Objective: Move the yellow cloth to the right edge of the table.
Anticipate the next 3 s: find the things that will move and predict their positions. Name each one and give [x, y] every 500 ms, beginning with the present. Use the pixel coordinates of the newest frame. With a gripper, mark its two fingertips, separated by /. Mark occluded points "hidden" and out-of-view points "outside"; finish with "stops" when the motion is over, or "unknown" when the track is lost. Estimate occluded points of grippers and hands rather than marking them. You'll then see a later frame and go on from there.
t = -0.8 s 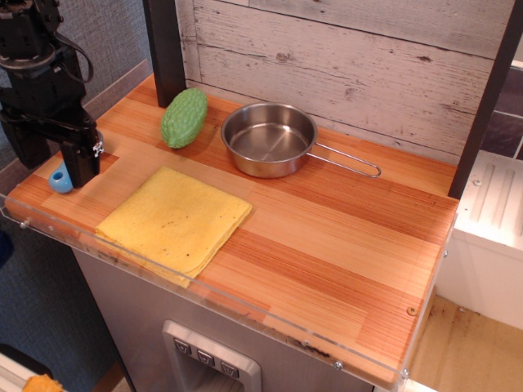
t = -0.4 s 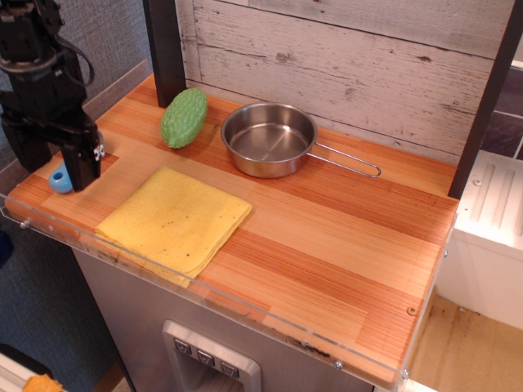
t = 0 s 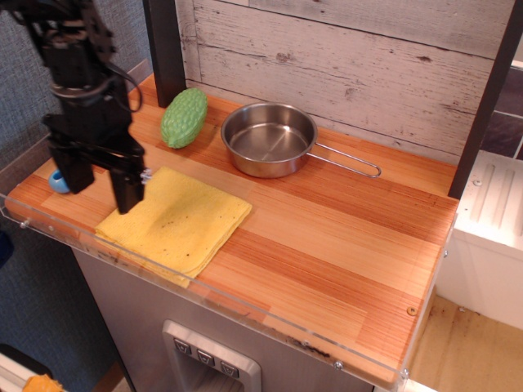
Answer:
yellow cloth: [174, 224] [201, 233] [228, 243] [255, 253] [280, 265] [306, 277] [331, 289]
black robot gripper: [78, 191]/[127, 212] [121, 207]/[171, 229] [163, 223]/[214, 247] [206, 239]/[258, 265] [228, 219]/[283, 246] [245, 191]/[305, 217] [262, 163]/[326, 188]

